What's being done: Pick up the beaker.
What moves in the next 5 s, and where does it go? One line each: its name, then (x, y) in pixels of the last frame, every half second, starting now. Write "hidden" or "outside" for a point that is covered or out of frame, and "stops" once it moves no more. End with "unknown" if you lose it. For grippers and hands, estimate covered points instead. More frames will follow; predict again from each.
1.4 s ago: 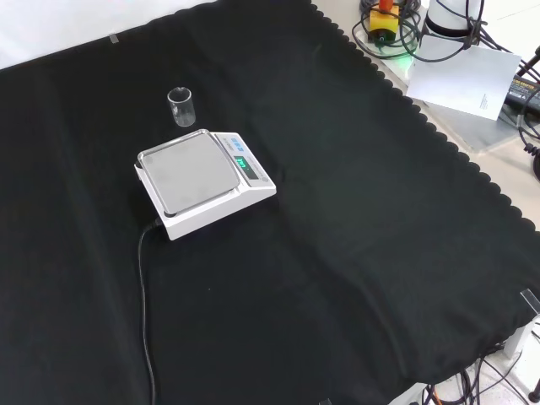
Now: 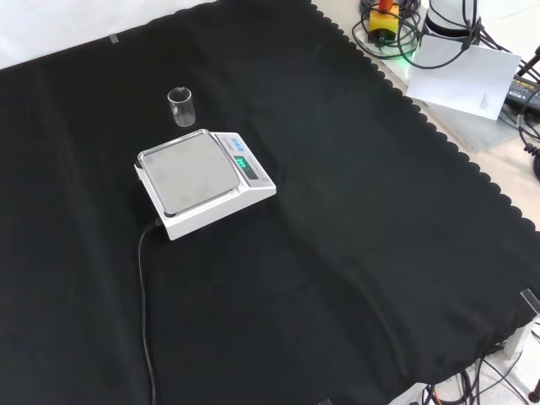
robot's hand: outside (221, 16) (195, 24) (187, 34) (176, 52) (172, 61) (172, 75) (174, 84) (175, 97) stops

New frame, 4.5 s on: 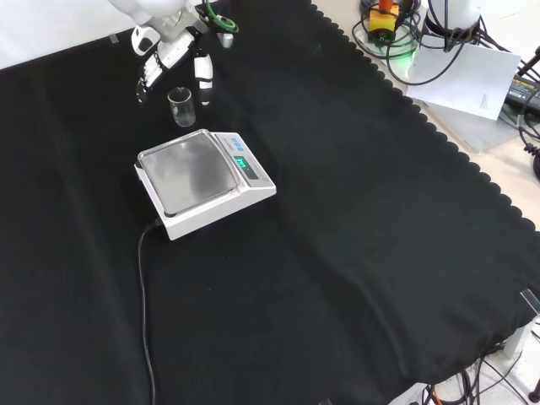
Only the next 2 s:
robot's hand: (175, 97) (172, 99) (179, 108) (184, 107) (174, 93)

